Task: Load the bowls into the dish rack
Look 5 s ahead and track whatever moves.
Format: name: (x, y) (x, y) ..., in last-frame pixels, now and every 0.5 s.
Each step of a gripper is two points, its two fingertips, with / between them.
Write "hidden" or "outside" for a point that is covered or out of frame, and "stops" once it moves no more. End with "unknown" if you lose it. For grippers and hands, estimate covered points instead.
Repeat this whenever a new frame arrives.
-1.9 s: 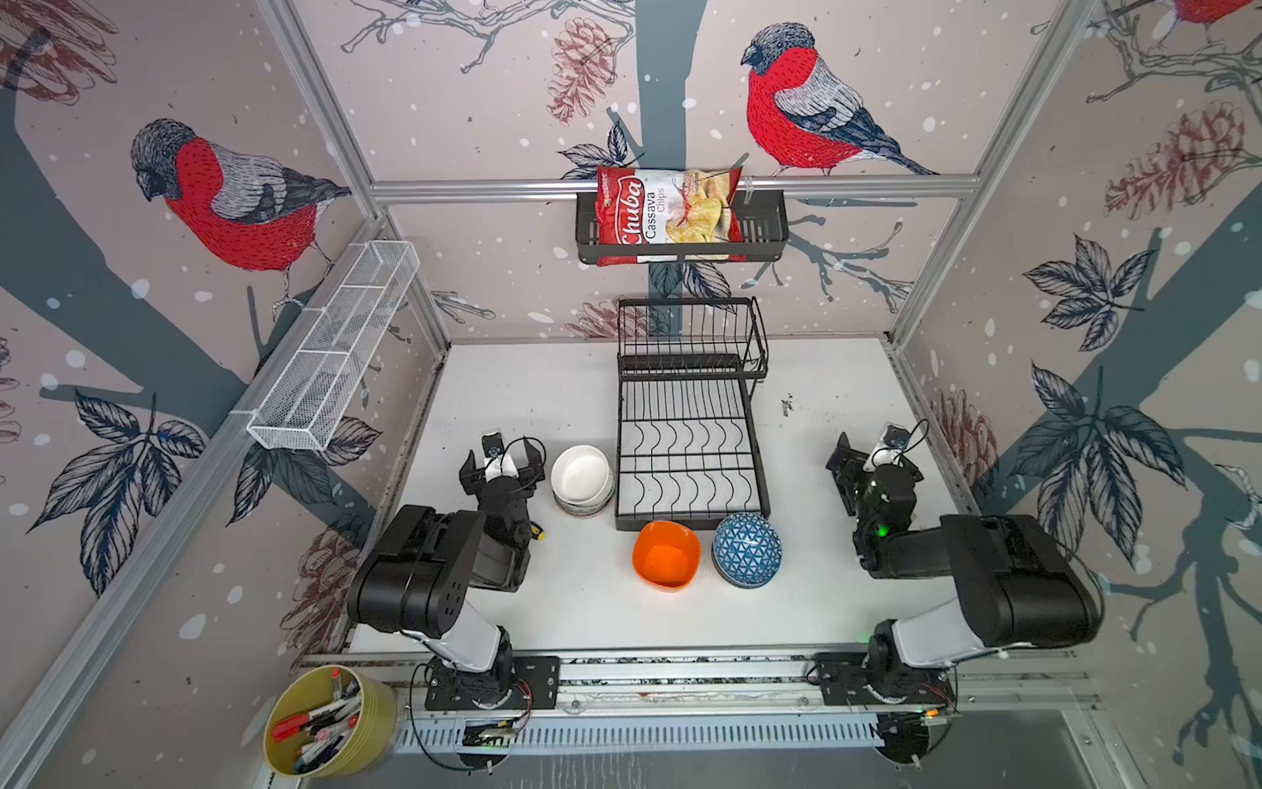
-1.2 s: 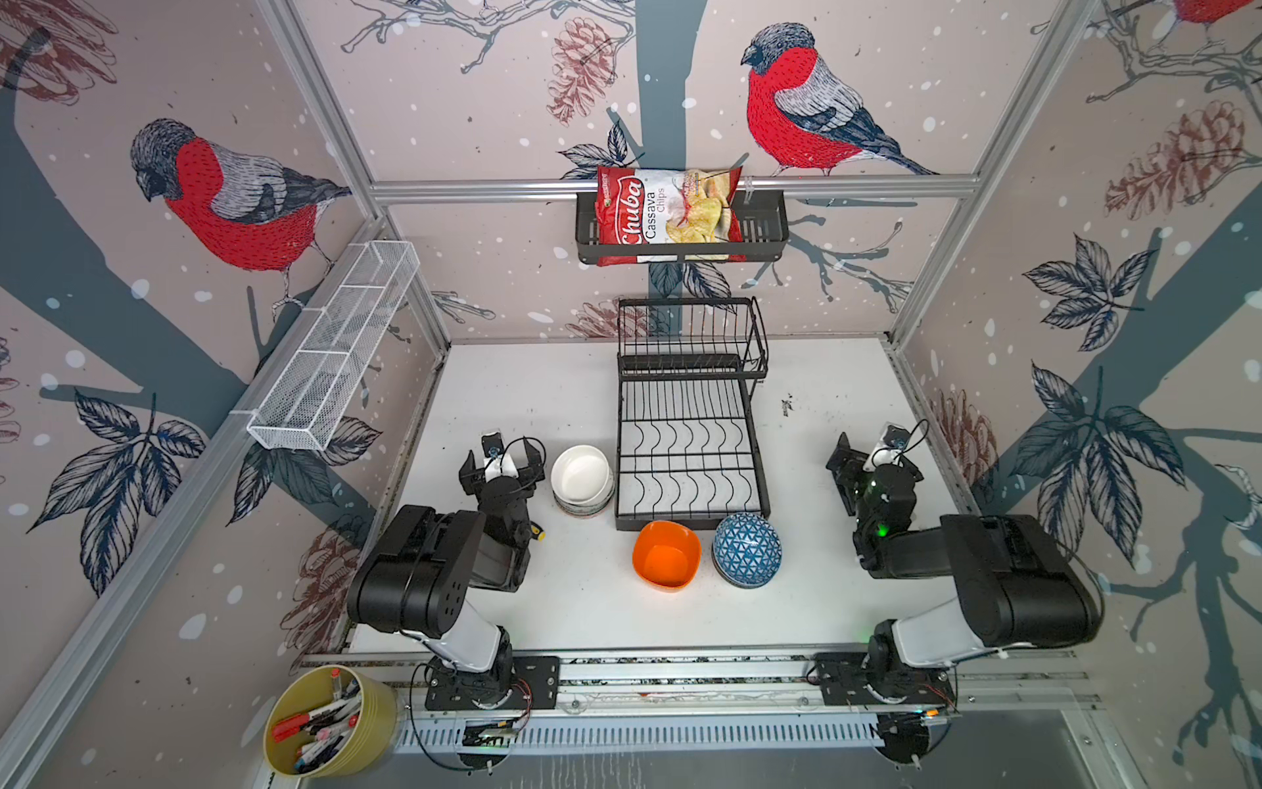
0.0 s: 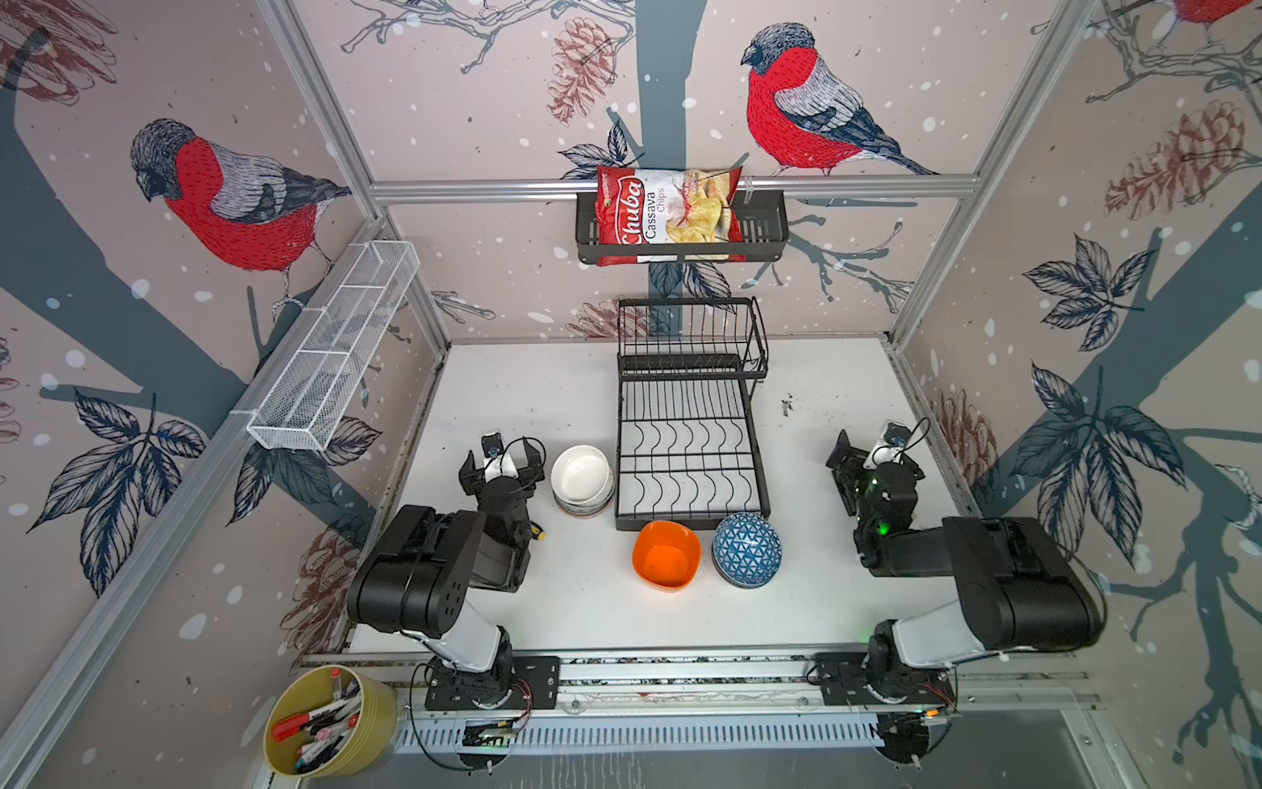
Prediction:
robot's left gripper: (473, 452)/(523, 440) (468, 451)/(518, 437) (453, 422)/(506, 403) (478, 434)/(529, 414) (529, 444)/(579, 432) (597, 460)/(649, 461) (619, 507)/(667, 513) (623, 540)/(664, 546) (634, 554)/(649, 556) (638, 555)/(641, 555) (631, 547)/(635, 548)
robot's right gripper: (843, 434)/(892, 447) (840, 413)/(890, 427) (820, 406)/(869, 421) (795, 422)/(843, 437) (774, 436)/(822, 446) (774, 448)/(823, 457) (775, 452)/(824, 461) (775, 449)/(824, 458) (774, 449)/(823, 457) (770, 449)/(818, 457) (758, 444)/(803, 450)

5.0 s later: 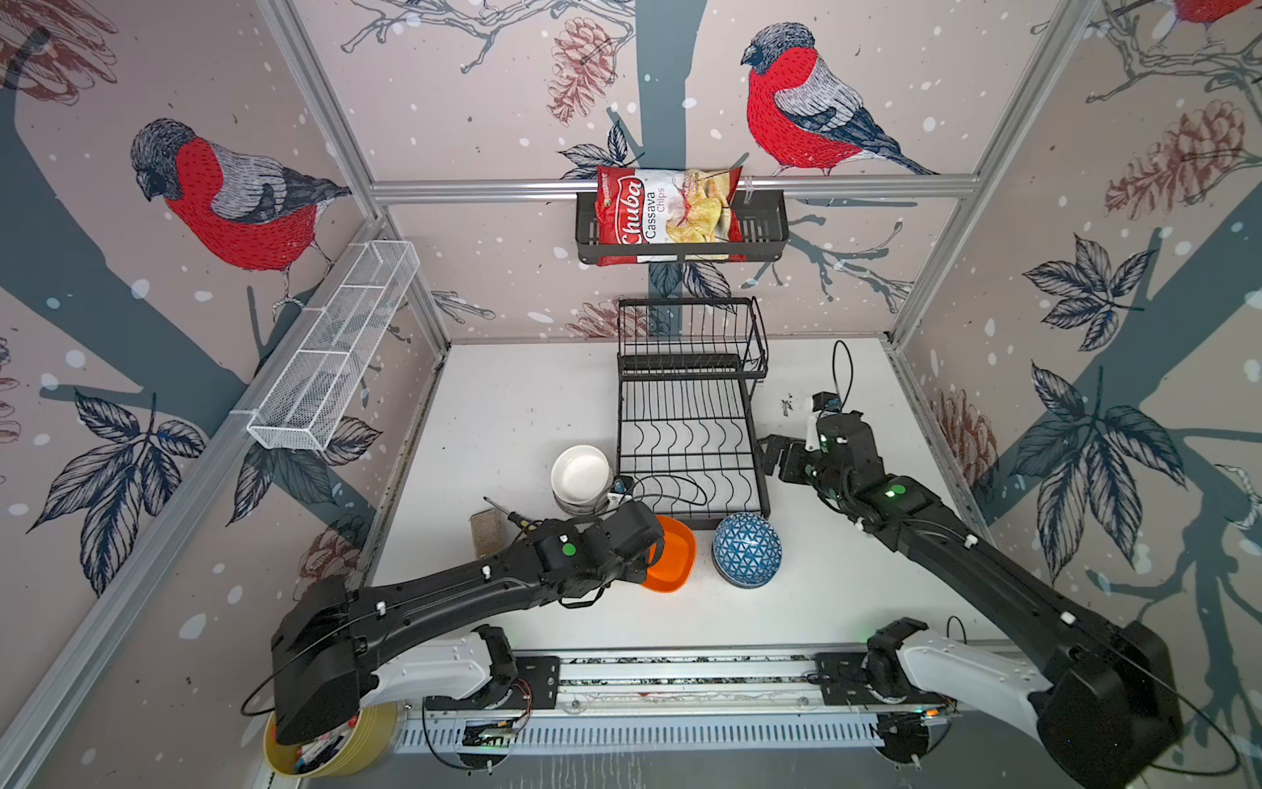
orange bowl: (663, 554) (674, 511) (686, 484) (694, 472) (698, 469) (697, 466) (697, 464) (698, 460) (705, 453) (711, 444) (711, 429)
robot's left gripper: (631, 547)/(635, 548) (650, 505)/(653, 505) (666, 476)/(669, 476) (676, 469)/(679, 470) (680, 465)/(681, 465) (677, 460)/(679, 460) (677, 460)/(681, 460) (674, 460)/(692, 463) (665, 457)/(697, 461) (620, 444)/(663, 448) (580, 457)/(627, 456)
robot's right gripper: (758, 444)/(803, 450) (736, 450)/(773, 446) (728, 465)/(756, 453) (711, 477)/(733, 461) (703, 476)/(726, 461) (701, 470)/(722, 459) (701, 470)/(723, 459) (701, 466)/(725, 454) (705, 458)/(734, 447) (701, 453)/(737, 440) (698, 446)/(735, 431)

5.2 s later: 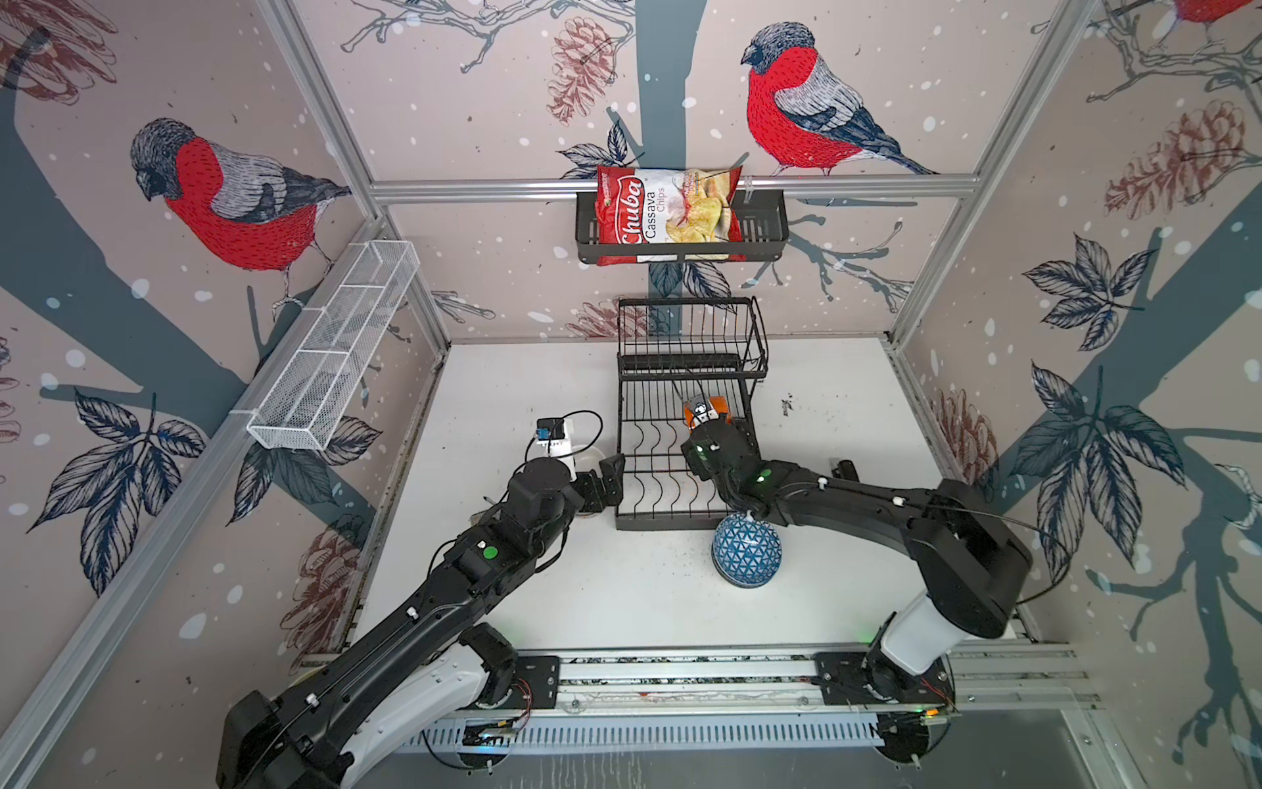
orange bowl: (710, 422) (715, 414) (716, 406) (714, 396) (712, 389) stops
robot's left gripper: (575, 459)/(623, 457) (569, 459)/(617, 456) (567, 459)/(616, 457) (566, 463)/(615, 460) (567, 465)/(615, 463) (566, 467)/(615, 465) (566, 467)/(615, 465) (566, 469)/(614, 466) (563, 471)/(611, 468) (559, 473)/(608, 468) (542, 480)/(591, 468)
robot's right gripper: (693, 439)/(730, 423) (694, 429)/(726, 410) (701, 420)/(728, 400) (700, 414)/(723, 392) (699, 409)/(720, 386) (695, 410)/(719, 383) (692, 415)/(717, 387) (689, 421)/(715, 393) (689, 411)/(719, 385) (695, 410)/(727, 386) (680, 420)/(719, 399)

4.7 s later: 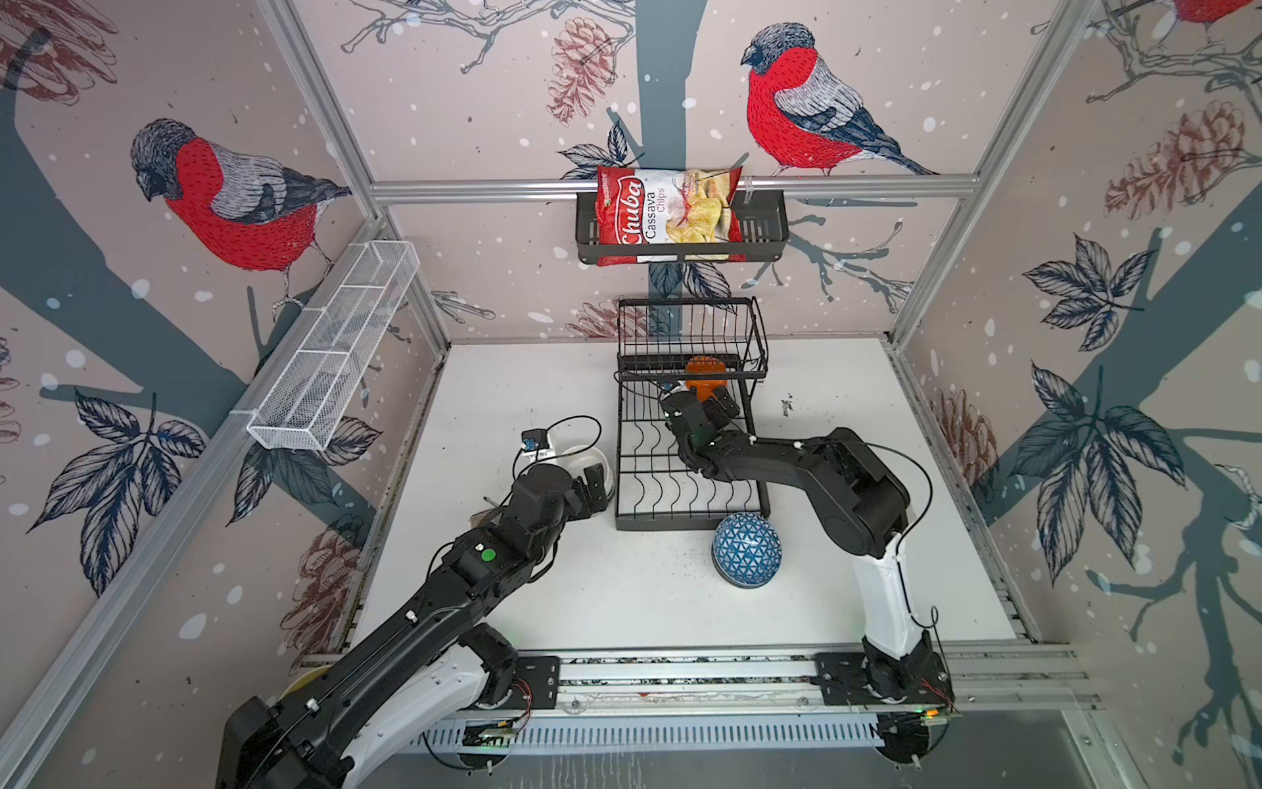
robot's left gripper: (551, 475)/(601, 467) (538, 481)/(587, 467) (535, 483)/(583, 466) (528, 468)/(572, 458) (541, 459)/(577, 459) (555, 455)/(574, 457) (561, 454)/(570, 456) stops
robot's right gripper: (688, 412)/(722, 389) (676, 429)/(716, 409) (663, 438)/(706, 420) (661, 456)/(703, 435) (662, 465)/(703, 442) (664, 468)/(705, 445) (663, 470)/(704, 447) (663, 471)/(703, 449) (662, 471)/(702, 448) (653, 470)/(693, 447) (646, 465)/(684, 441)

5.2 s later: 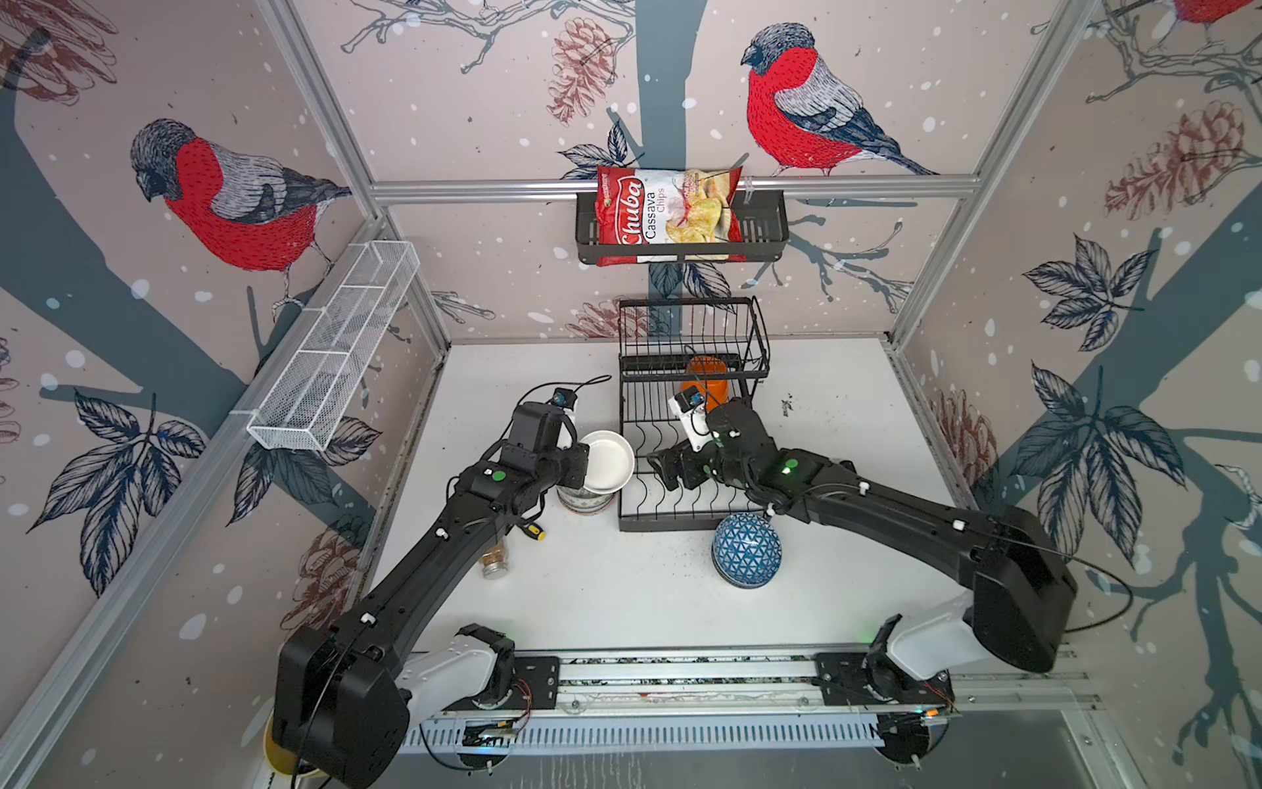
white bowl: (603, 462) (629, 452) (662, 446) (674, 440) (674, 442) (674, 442) (670, 446) (672, 436) (668, 426) (663, 419) (660, 413)
robot's left gripper: (576, 450)/(579, 450) (603, 440)/(605, 441) (640, 438)/(642, 439) (647, 431)/(649, 431) (648, 433)/(650, 434) (647, 432)/(649, 433) (641, 430)/(654, 433) (611, 423)/(650, 428) (564, 440)/(611, 436) (550, 448)/(598, 443) (540, 451)/(588, 443)
robot's right gripper: (649, 457)/(687, 434) (678, 444)/(709, 427) (693, 450)/(718, 433) (692, 455)/(710, 443) (685, 450)/(699, 441) (684, 447)/(695, 441) (679, 449)/(692, 442) (673, 442)/(692, 433) (663, 436)/(686, 423) (658, 436)/(678, 419) (653, 431)/(669, 412)

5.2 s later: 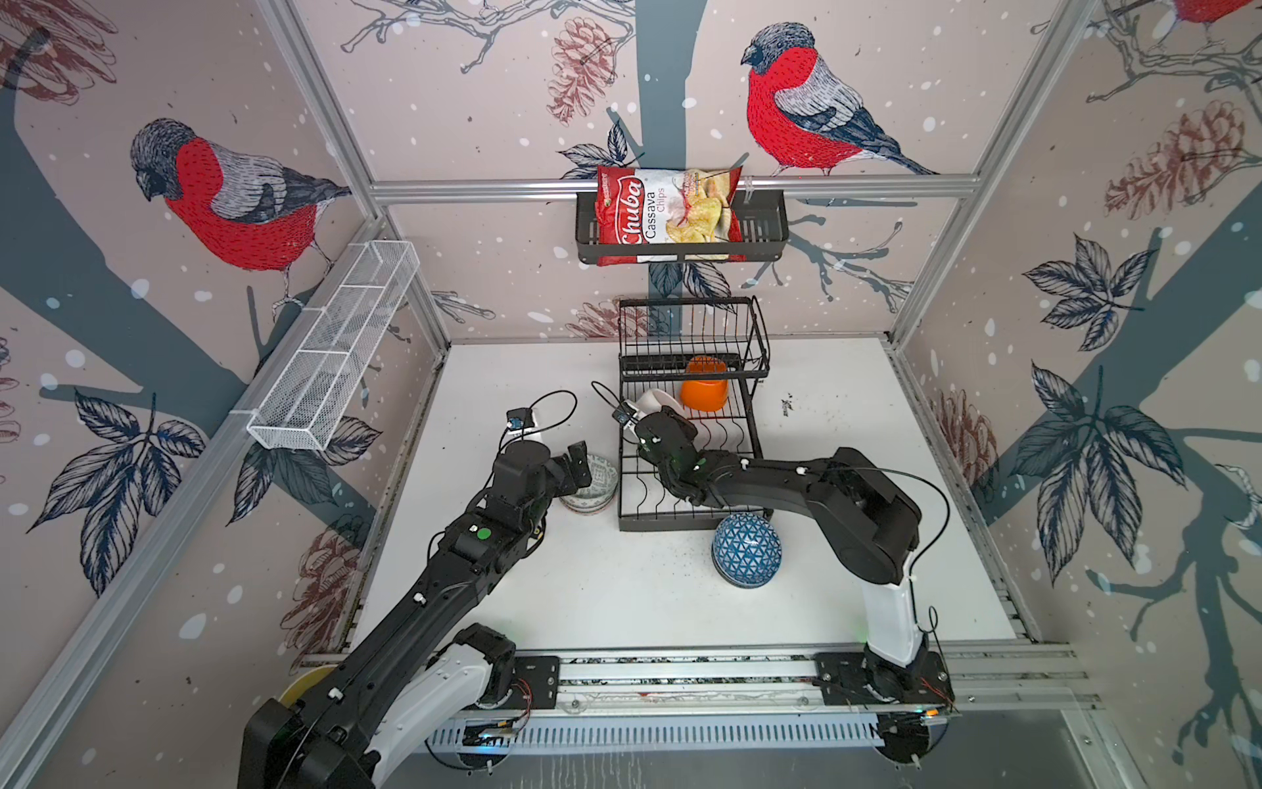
robot's right gripper: (653, 427)/(668, 409) (654, 417)/(667, 399) (656, 410)/(669, 391) (653, 411)/(666, 391) (642, 412)/(663, 384) (639, 417)/(662, 385) (637, 418)/(661, 387) (636, 421)/(664, 389) (646, 432)/(677, 401) (645, 438)/(684, 410) (654, 456)/(698, 434)

